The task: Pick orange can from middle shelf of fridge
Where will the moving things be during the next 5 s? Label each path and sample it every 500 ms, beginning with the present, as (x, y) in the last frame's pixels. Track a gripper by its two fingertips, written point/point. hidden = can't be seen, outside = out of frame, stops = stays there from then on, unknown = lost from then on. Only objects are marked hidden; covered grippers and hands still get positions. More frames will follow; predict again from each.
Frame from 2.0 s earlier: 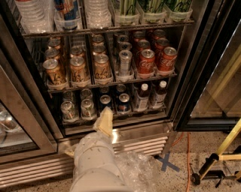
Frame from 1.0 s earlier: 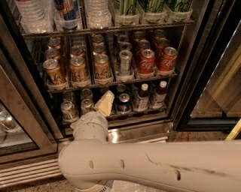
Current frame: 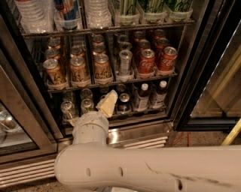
robot gripper with yellow fingers: (71, 121)/(114, 90) (73, 113)/(122, 97) (75, 105)/(129, 104) (76, 104)/(130, 104) (71, 102)/(125, 102) (66, 99)/(119, 99) (60, 95)/(112, 95) (55, 92)/(105, 91) (59, 89)/(99, 88) (67, 88)/(92, 87) (77, 87)/(83, 87)

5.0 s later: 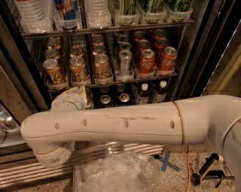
robot gripper with yellow fingers: (77, 87)/(83, 87) (77, 87)/(83, 87) (77, 87)/(83, 87) (74, 88)/(86, 87) (61, 89)/(97, 88) (56, 90)/(101, 89) (65, 88)/(94, 88) (70, 88)/(90, 87) (66, 88)/(94, 87) (62, 89)/(97, 88) (61, 89)/(98, 88)

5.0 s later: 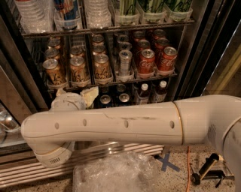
robot gripper with yellow fingers: (61, 89)/(98, 88) (50, 85)/(98, 84) (46, 81)/(96, 79) (44, 78)/(94, 77) (47, 76)/(88, 74) (49, 77)/(90, 75) (52, 78)/(92, 76) (56, 78)/(92, 77) (62, 77)/(88, 76) (68, 76)/(85, 76) (66, 76)/(88, 76)

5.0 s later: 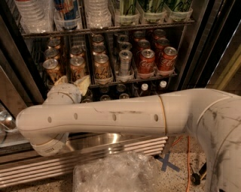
robot gripper with yellow fingers: (66, 76)/(88, 76) (66, 76)/(88, 76) (66, 76)/(88, 76) (65, 76)/(88, 76) (67, 75)/(86, 75) (64, 73)/(89, 73) (65, 70)/(91, 70) (69, 68)/(89, 68) (69, 68)/(90, 68) (68, 68)/(89, 67) (67, 68)/(88, 67)

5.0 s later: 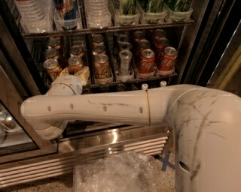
orange LaCroix can: (77, 69) (76, 69) (76, 69) (75, 67) (74, 64) (74, 61) (73, 55) (71, 50) (70, 47) (71, 55) (72, 63)
orange LaCroix can: (78, 60) (78, 60) (78, 60) (78, 59) (78, 59) (78, 58) (78, 57) (78, 58) (78, 59) (79, 64) (79, 69)
robot gripper with yellow fingers: (67, 68)/(88, 67) (66, 68)/(87, 67) (66, 68)/(87, 67) (65, 65)/(86, 64) (63, 63)/(85, 62) (63, 59)/(85, 58) (61, 54)/(83, 52) (60, 49)/(82, 48) (60, 46)/(82, 45) (60, 54)/(83, 53) (61, 63)/(85, 61)

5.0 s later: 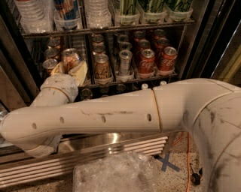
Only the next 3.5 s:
orange LaCroix can: (72, 63) (69, 73) (65, 83) (65, 92) (62, 104) (59, 116) (59, 123) (58, 130)
robot gripper with yellow fingers: (61, 63)/(85, 61) (57, 73)/(82, 71) (52, 83)/(79, 80) (52, 93)/(79, 90) (49, 105)/(77, 101) (45, 117)/(74, 113) (44, 124)/(74, 121) (43, 131)/(75, 129)

